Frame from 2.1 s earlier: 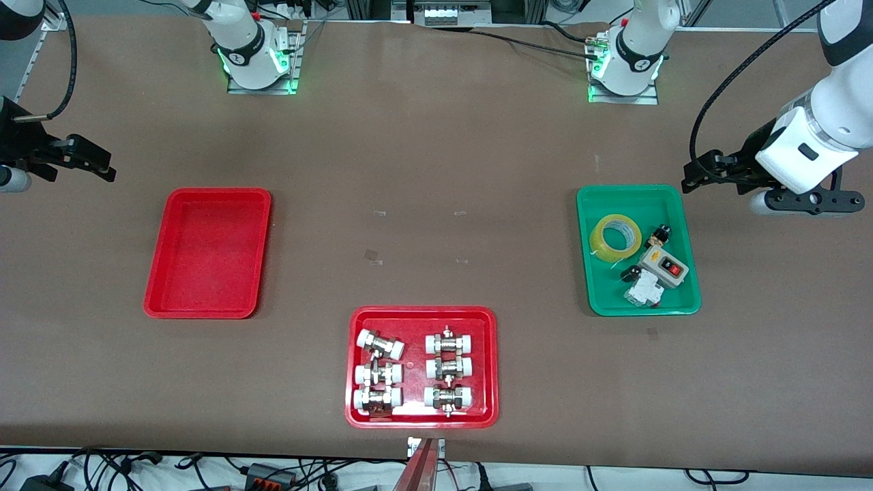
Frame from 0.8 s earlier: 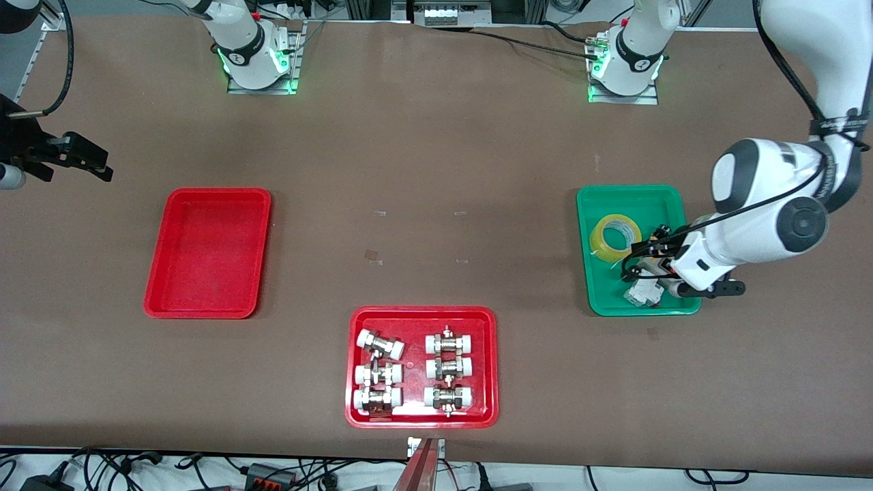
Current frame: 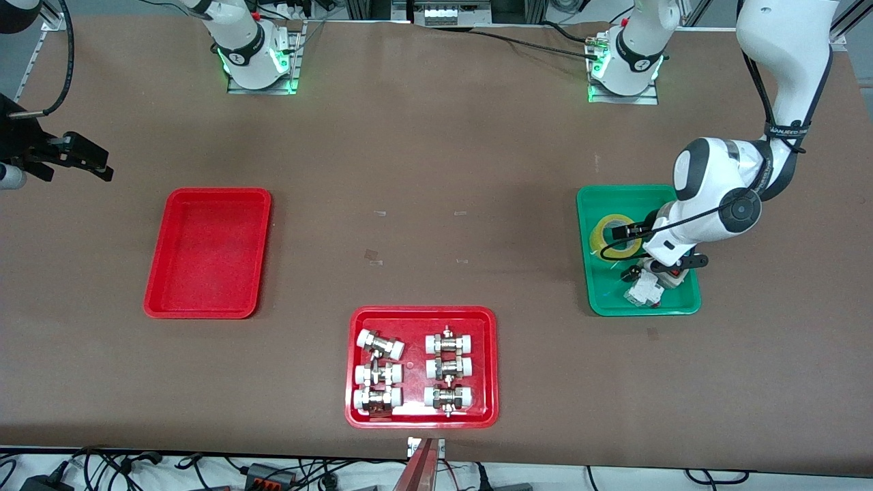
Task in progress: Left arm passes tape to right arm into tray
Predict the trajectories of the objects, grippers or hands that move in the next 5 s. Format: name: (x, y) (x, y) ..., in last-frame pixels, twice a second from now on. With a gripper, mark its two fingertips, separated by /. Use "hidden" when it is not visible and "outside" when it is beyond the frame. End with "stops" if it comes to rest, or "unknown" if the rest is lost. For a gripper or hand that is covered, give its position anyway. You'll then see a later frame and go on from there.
yellow tape roll: (615, 237) (615, 237) (615, 237) (619, 236) (623, 234) (631, 223) (583, 219) (507, 228) (451, 238) (413, 240) (375, 243)
robot's left gripper: (616, 235)/(651, 230) (617, 235)/(650, 229) (620, 234)/(644, 229) (628, 233)/(635, 231) (636, 229)/(644, 228) (650, 216)/(659, 215) (617, 210)/(627, 210) (520, 229)/(529, 229) (469, 239)/(478, 238) (404, 238)/(412, 236) (382, 235)/(390, 232)
robot's right gripper: (53, 176)/(108, 177) (53, 176)/(108, 177) (53, 176)/(108, 177) (53, 176)/(107, 177) (52, 177)/(107, 178) (54, 179)/(108, 180) (90, 186)/(139, 184) (130, 201)/(173, 198) (175, 208)/(210, 202) (256, 224)/(282, 207) (299, 240)/(314, 218)

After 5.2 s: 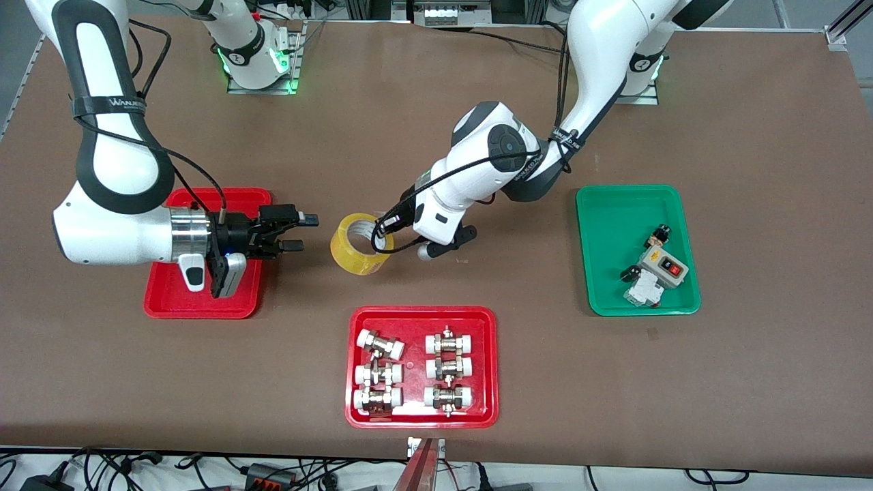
yellow tape roll: (362, 244) (354, 248) (351, 250) (351, 251) (351, 251) (347, 253) (334, 262) (320, 271) (275, 268) (208, 258) (210, 251)
robot's left gripper: (377, 234)/(384, 231) (367, 237)/(374, 234) (366, 239)/(373, 235) (366, 239)/(373, 235) (366, 239)/(373, 236) (366, 240)/(373, 236) (372, 262)/(396, 247) (416, 268)/(451, 254) (559, 225)/(605, 219) (721, 225)/(775, 226) (708, 219)/(761, 222)
robot's right gripper: (302, 244)/(317, 221) (318, 250)/(333, 226) (320, 252)/(334, 228) (324, 256)/(337, 232) (332, 255)/(342, 237) (334, 254)/(342, 240) (335, 255)/(342, 240) (325, 263)/(332, 249) (248, 282)/(256, 273) (185, 257)/(188, 252) (198, 248)/(200, 245)

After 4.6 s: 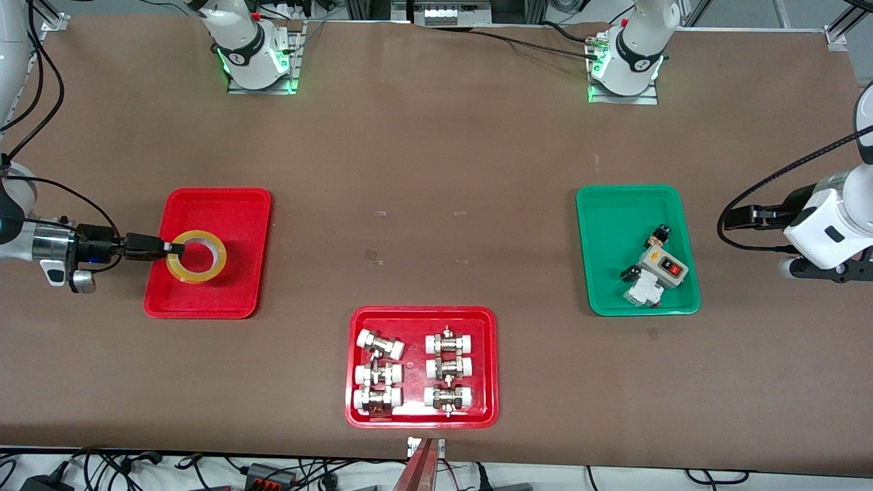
yellow tape roll: (196, 256) (211, 250) (213, 246) (212, 246) (210, 252) stops
robot's left gripper: (726, 224)/(780, 226) (710, 217)/(764, 220) (711, 205)/(768, 208) (706, 195)/(761, 192) (713, 197)/(767, 192) (720, 197)/(775, 192) stops
robot's right gripper: (183, 254)/(185, 249) (198, 246)/(200, 243) (203, 243)/(205, 240) (199, 244)/(207, 238) (185, 254)/(204, 241) (150, 254)/(179, 244) (123, 245)/(164, 243) (69, 242)/(117, 242) (41, 238)/(95, 241) (43, 217)/(98, 220) (63, 198)/(115, 200)

